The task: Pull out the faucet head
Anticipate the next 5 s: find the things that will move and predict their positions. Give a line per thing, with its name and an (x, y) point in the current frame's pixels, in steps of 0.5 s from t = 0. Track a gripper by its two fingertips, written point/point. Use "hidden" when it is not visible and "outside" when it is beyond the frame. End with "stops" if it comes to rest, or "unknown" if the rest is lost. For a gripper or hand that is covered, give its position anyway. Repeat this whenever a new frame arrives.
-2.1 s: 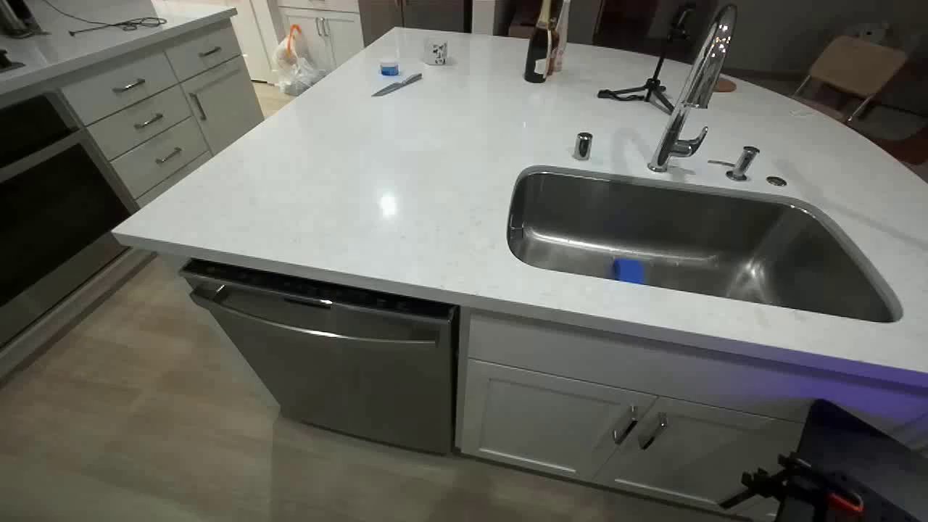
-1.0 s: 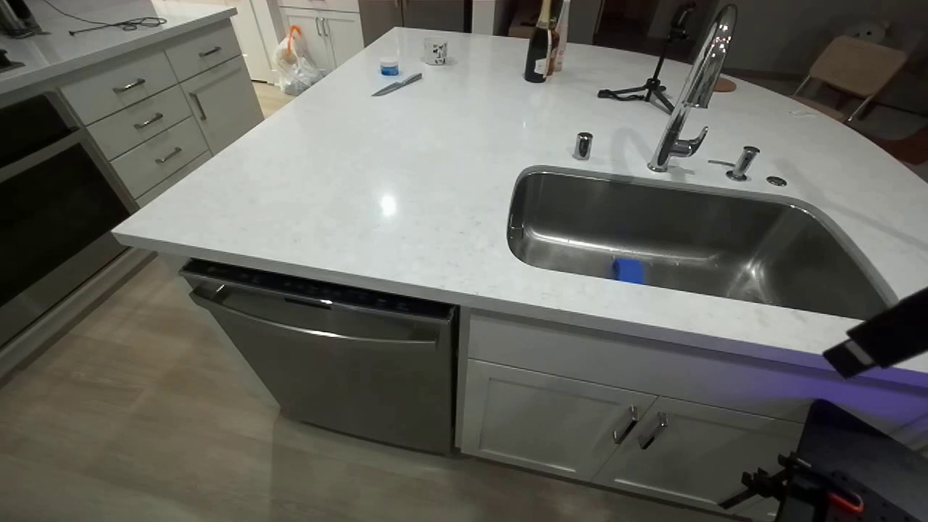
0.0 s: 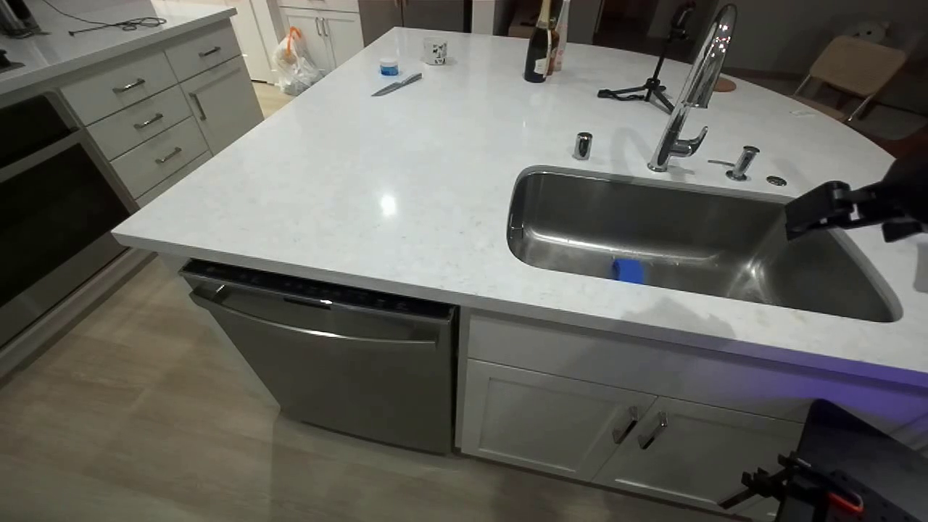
gripper: (882, 232)/(793, 232) (864, 195)/(782, 198) (835, 151)/(760, 157) (786, 138)/(722, 140) (740, 112)/(683, 114) (720, 95)/(666, 96) (713, 91)/(662, 92) (716, 85)/(665, 86) (717, 83)/(667, 84) (715, 86)/(674, 87) (710, 89)/(697, 89)

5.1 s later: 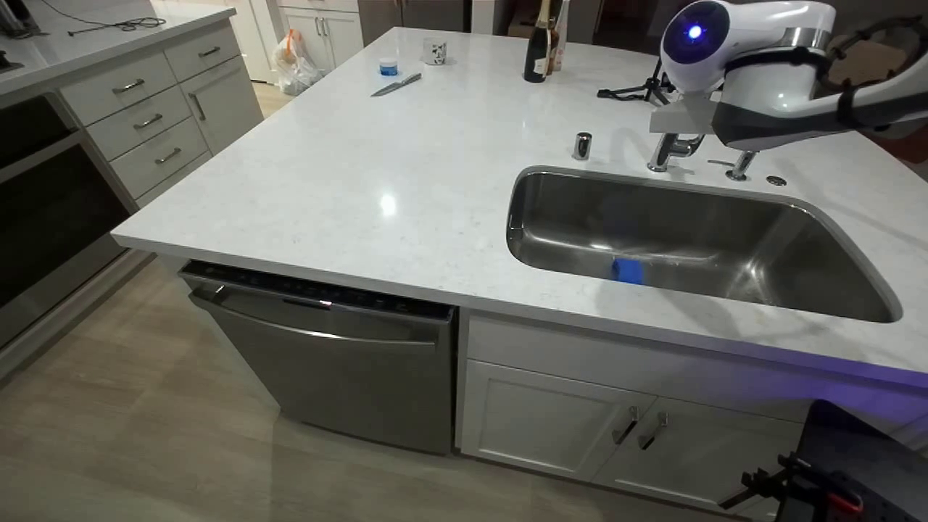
chrome faucet head: hidden hidden hidden hidden hidden hidden hidden (663, 161) (668, 156) (667, 149) (659, 136)
gripper: (709, 89)/(698, 89) (702, 90)/(697, 90) (683, 107)/(680, 107) (674, 125)/(671, 125) (669, 153)/(667, 154) (665, 191)/(663, 191) (670, 217)/(666, 218) (689, 247)/(657, 252) (707, 272)/(660, 283) (714, 265)/(665, 276) (726, 252)/(673, 265)

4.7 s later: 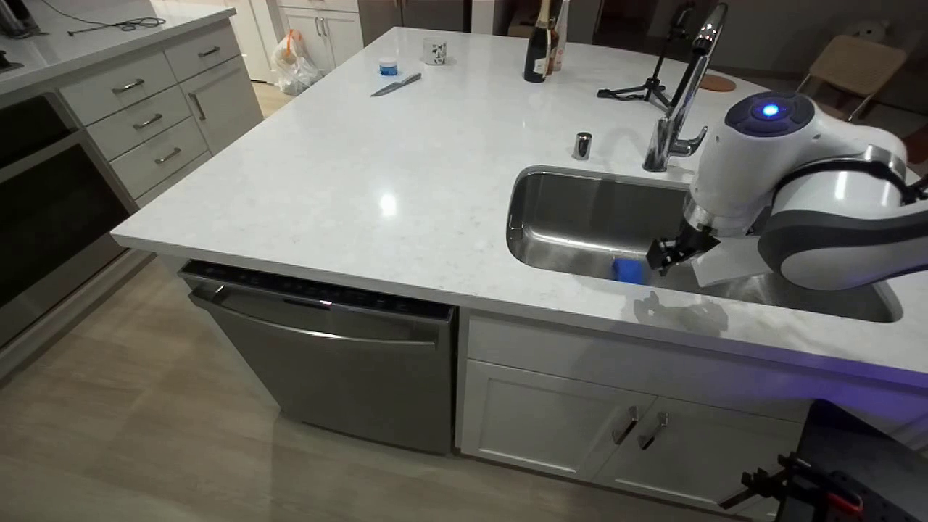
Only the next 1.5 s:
gripper: (716, 261)/(665, 273) (735, 248)/(681, 261) (763, 228)/(702, 242) (767, 222)/(705, 236)

